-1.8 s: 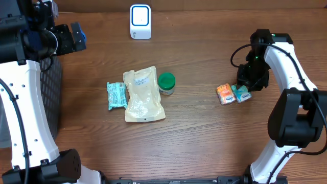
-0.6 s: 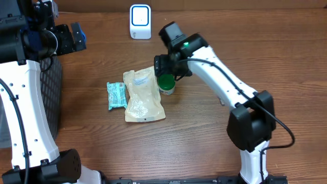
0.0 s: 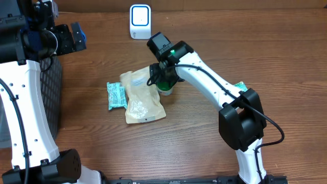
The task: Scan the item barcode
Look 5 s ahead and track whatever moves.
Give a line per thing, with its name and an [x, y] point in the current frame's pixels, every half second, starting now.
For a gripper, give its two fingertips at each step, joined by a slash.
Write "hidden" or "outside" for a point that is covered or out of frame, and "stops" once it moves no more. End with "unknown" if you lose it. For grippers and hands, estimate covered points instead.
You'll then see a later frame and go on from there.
green-lidded jar: [165, 85] [165, 86] [168, 84] [171, 82] [171, 81] [171, 81] [171, 81] [171, 81] [175, 84] [173, 78] [174, 78]
robot's right gripper: [156, 82]/[173, 79] [160, 87]/[173, 83] [165, 85]/[174, 73] [170, 87]/[174, 67] [175, 69]/[195, 63] [166, 64]/[189, 64] [164, 74]/[188, 75] [165, 78]/[184, 80] [171, 83]/[184, 84] [169, 79]/[180, 72] [169, 81]/[177, 72]

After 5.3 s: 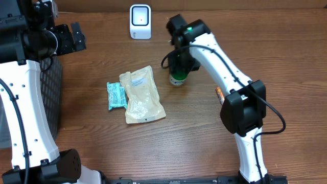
green-lidded jar: [178, 74] [160, 67] [156, 56] [164, 43] hidden hidden [142, 5] [142, 3] [143, 6] [161, 33] [180, 63]
robot's right gripper: [175, 73]/[188, 71] [156, 68]/[167, 70] [169, 43]/[172, 49] [172, 42]/[176, 46] [155, 44]/[168, 40] [142, 10]/outside [139, 16]/[145, 4] [142, 12]/outside [142, 16]/[148, 4] [152, 20]/[164, 11] [177, 69]/[189, 64]

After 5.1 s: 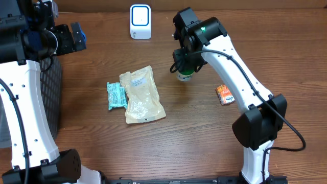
green-lidded jar: [185, 71] [214, 68] [227, 71] [228, 66] [227, 62] [224, 70] stops
robot's left gripper: [55, 43]/[83, 33] [55, 43]/[83, 33] [55, 43]/[83, 33] [55, 43]/[83, 33] [55, 43]/[83, 33] [55, 43]/[83, 33] [55, 43]/[83, 33] [55, 43]/[83, 33] [55, 43]/[83, 33] [56, 45]/[83, 33] [83, 45]/[88, 42]
robot's right gripper: [181, 69]/[194, 64] [217, 63]/[230, 62] [224, 65]/[237, 66] [224, 56]/[238, 57] [222, 56]/[237, 57] [220, 68]/[234, 69] [218, 69]/[239, 70] [212, 45]/[237, 47] [189, 53]/[212, 55] [180, 59]/[203, 58] [177, 59]/[200, 57]

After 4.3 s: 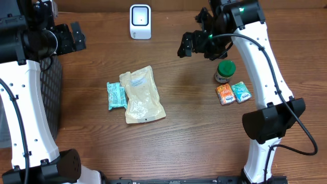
beige food pouch: [142, 95] [142, 95] [142, 95] [142, 95] [142, 95] [141, 96] [146, 93] [161, 86] [170, 84] [175, 86] [175, 89]
robot's left gripper: [55, 43]/[83, 33] [69, 42]/[81, 36] [97, 55]/[98, 55] [126, 79]/[126, 79] [126, 85]/[126, 84] [128, 86]/[128, 86] [128, 86]/[128, 86] [128, 87]/[128, 86] [128, 87]/[128, 87] [123, 87]/[123, 87] [115, 86]/[115, 86]
robot's right gripper: [181, 58]/[204, 58] [180, 59]/[203, 58] [171, 61]/[193, 59] [162, 70]/[179, 69] [157, 84]/[168, 85] [149, 89]/[158, 91] [142, 96]/[145, 96] [156, 92]/[157, 92] [183, 68]/[183, 68] [174, 85]/[176, 83] [156, 94]/[168, 88]

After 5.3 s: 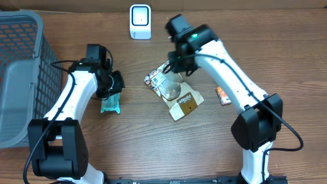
beige food pouch: [173, 90] [173, 91] [173, 93] [171, 95] [171, 96] [164, 100] [162, 101] [163, 101] [161, 101] [158, 102] [155, 102]
robot's left gripper: [120, 87]/[121, 86] [126, 85]/[127, 84] [127, 85]/[128, 84] [138, 85]/[138, 84] [138, 84]/[138, 84] [138, 82]/[138, 82] [150, 84]/[150, 84] [153, 87]/[153, 87] [153, 87]/[153, 87] [153, 87]/[153, 87] [143, 85]/[144, 85]
robot's right gripper: [175, 71]/[183, 69] [174, 82]/[179, 82] [166, 89]/[174, 88] [182, 70]/[193, 69] [190, 93]/[200, 93] [174, 104]/[183, 103] [179, 93]/[190, 94] [174, 100]/[184, 102] [158, 102]/[166, 103] [157, 103]/[162, 104] [158, 103]/[160, 103]

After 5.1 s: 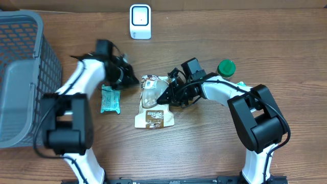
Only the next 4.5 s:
beige food pouch: [155, 102] [161, 93] [168, 85] [174, 78] [176, 55] [176, 15] [170, 4] [164, 4] [164, 2] [157, 7]
robot's left gripper: [136, 78]/[137, 78] [111, 60]/[119, 56] [96, 64]/[109, 58] [80, 68]/[98, 59] [76, 68]/[99, 57] stops
robot's right gripper: [159, 102]/[160, 103] [163, 92]/[163, 92] [175, 90]/[175, 90] [182, 88]/[182, 88] [186, 65]/[186, 65] [182, 28]/[182, 28] [175, 10]/[175, 10] [164, 14]/[164, 14] [164, 6]/[164, 6] [161, 13]/[161, 13]

